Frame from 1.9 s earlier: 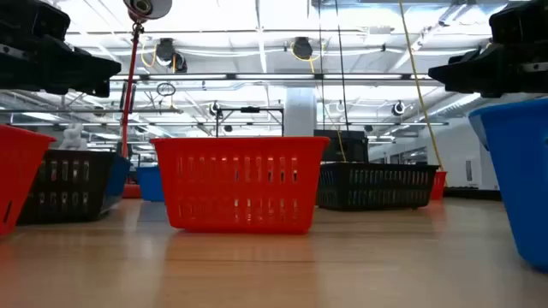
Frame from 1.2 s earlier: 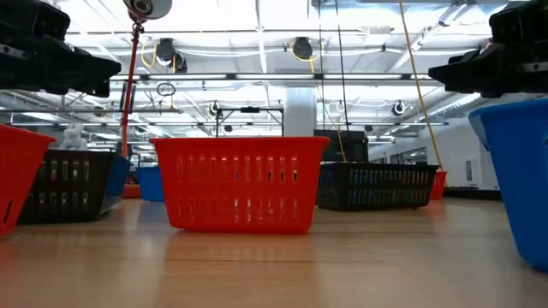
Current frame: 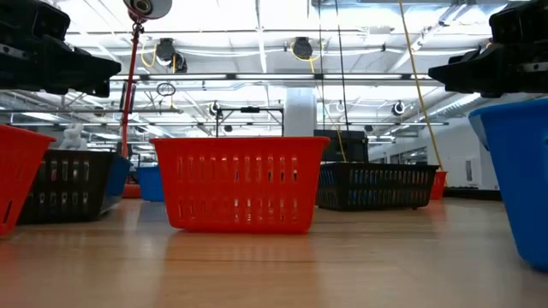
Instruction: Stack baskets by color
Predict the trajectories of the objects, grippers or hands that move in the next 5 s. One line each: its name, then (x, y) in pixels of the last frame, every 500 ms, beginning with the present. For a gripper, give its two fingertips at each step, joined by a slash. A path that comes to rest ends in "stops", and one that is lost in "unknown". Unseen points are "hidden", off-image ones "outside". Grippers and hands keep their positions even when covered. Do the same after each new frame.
robot's left gripper: (118, 68)/(115, 67) (118, 68)/(115, 67) (118, 68)/(115, 67) (118, 68)/(115, 67) (118, 68)/(115, 67) (118, 68)/(115, 67) (118, 68)/(115, 67) (118, 67)/(116, 66) (118, 2)/(117, 2) outside outside
robot's right gripper: (433, 75)/(433, 75) (433, 75)/(433, 75) (433, 75)/(433, 75) (433, 75)/(433, 75) (433, 75)/(433, 75) (429, 38)/(429, 38) outside outside outside outside (374, 32)/(374, 32)

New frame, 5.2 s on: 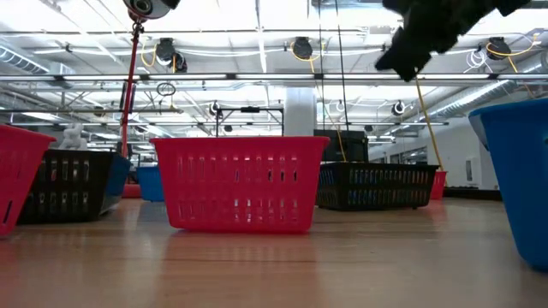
black plastic basket: (377, 186) (377, 186) (377, 186) (372, 183) (366, 173) (356, 160) (347, 152) (341, 149) (324, 124) (316, 113) (308, 102)
robot's left gripper: outside outside (232, 1)/(231, 0) (264, 41)/(260, 40) (296, 78)/(289, 81) (320, 122)/(307, 132) (309, 135)/(300, 141) (302, 140)/(301, 141) (294, 114)/(293, 114) (277, 73)/(277, 73) (295, 44)/(295, 44)
robot's right gripper: (379, 69)/(379, 69) (402, 129)/(401, 129) (408, 162)/(400, 165) (404, 172)/(403, 172) (394, 152)/(394, 152) (393, 144)/(392, 144) (379, 135)/(378, 135) (374, 131)/(369, 129) (369, 56)/(356, 63) (401, 21)/(387, 39) (409, 40)/(395, 54)

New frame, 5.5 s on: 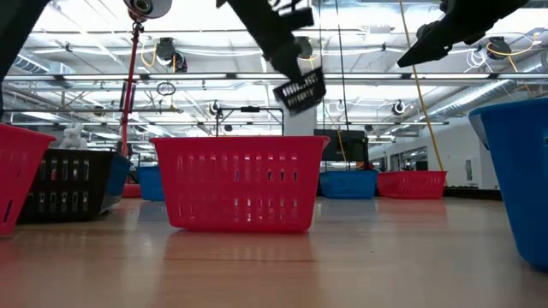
robot's left gripper: (302, 84)/(302, 85) (290, 136)/(290, 136) (285, 143)/(285, 144) (284, 152)/(285, 153) (286, 161)/(287, 163) (285, 158)/(286, 162) (291, 153)/(291, 153) (292, 161)/(292, 161) (295, 112)/(295, 112) (245, 90)/(244, 90) (222, 84)/(222, 84)
robot's right gripper: (416, 50)/(401, 62) (418, 53)/(402, 65) (418, 53)/(402, 65) (418, 53)/(402, 65) (418, 53)/(402, 65) (418, 53)/(402, 65) (419, 59)/(403, 70) (418, 64)/(401, 73) (411, 52)/(398, 70) (428, 11)/(397, 54) outside

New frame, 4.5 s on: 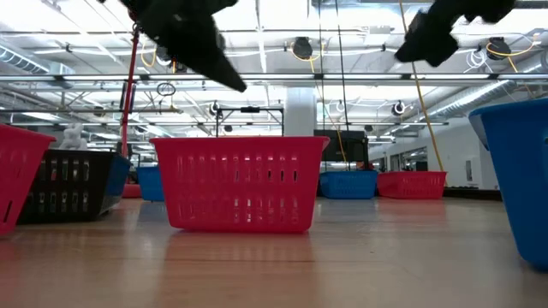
blue plastic basket: (533, 182) (533, 182) (533, 182) (533, 182) (531, 183) (515, 184) (481, 146) (447, 48) (392, 54) (362, 73) (349, 101)
robot's left gripper: (245, 90)/(244, 90) (222, 84)/(222, 84) (214, 61)/(213, 60) (207, 54)/(206, 53) (210, 56)/(209, 55) (221, 67)/(221, 66) (227, 73)/(227, 73) (227, 73)/(227, 73) (234, 81)/(233, 80) (238, 89)/(238, 88) (238, 90)/(238, 90)
robot's right gripper: (428, 11)/(397, 54) outside outside outside outside outside outside (462, 44)/(462, 45) (399, 55)/(399, 55) (363, 73)/(363, 73) (351, 105)/(351, 105)

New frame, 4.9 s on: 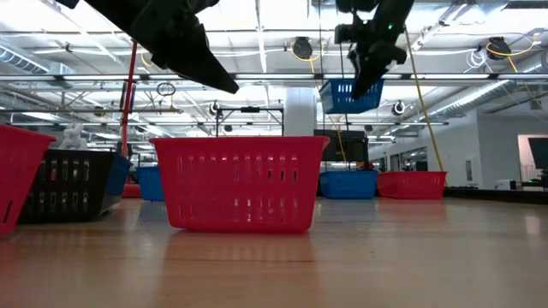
blue plastic basket: (351, 96) (342, 120) (344, 137) (348, 153) (349, 160) (349, 178) stops
robot's left gripper: (238, 90)/(238, 90) (237, 91)/(237, 91) (236, 93)/(236, 93) (236, 93)/(236, 92) (236, 92)/(236, 92) (236, 93)/(236, 93) (234, 90)/(233, 89) (216, 51)/(203, 33) outside outside outside
robot's right gripper: (355, 99)/(355, 99) (343, 123)/(343, 123) (345, 143)/(345, 143) (350, 158)/(350, 158) (350, 164)/(350, 164) (349, 164)/(348, 162) (347, 122)/(346, 120) (362, 70)/(357, 75) (383, 43)/(373, 52) (381, 33)/(370, 43) (380, 32)/(370, 42)

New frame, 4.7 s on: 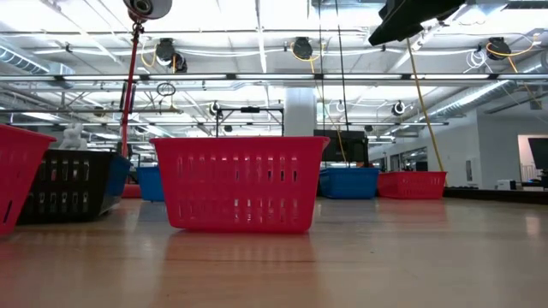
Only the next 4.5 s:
red plastic basket: (9, 178) (9, 178) (9, 178) (90, 105) (171, 31) (249, 40) (287, 78) (299, 101) (305, 101) (312, 90)
robot's left gripper: outside outside outside outside outside (247, 40)/(247, 40) (286, 113)/(286, 113) (293, 103)/(293, 105) (304, 89)/(304, 91) (299, 57)/(304, 69)
robot's right gripper: (381, 33)/(371, 43) (379, 31)/(369, 40) (379, 31)/(369, 40) (379, 31)/(369, 40) (372, 30)/(364, 39) outside (320, 61)/(321, 54) (312, 103)/(314, 96) (318, 104)/(318, 104) (322, 97)/(322, 97)

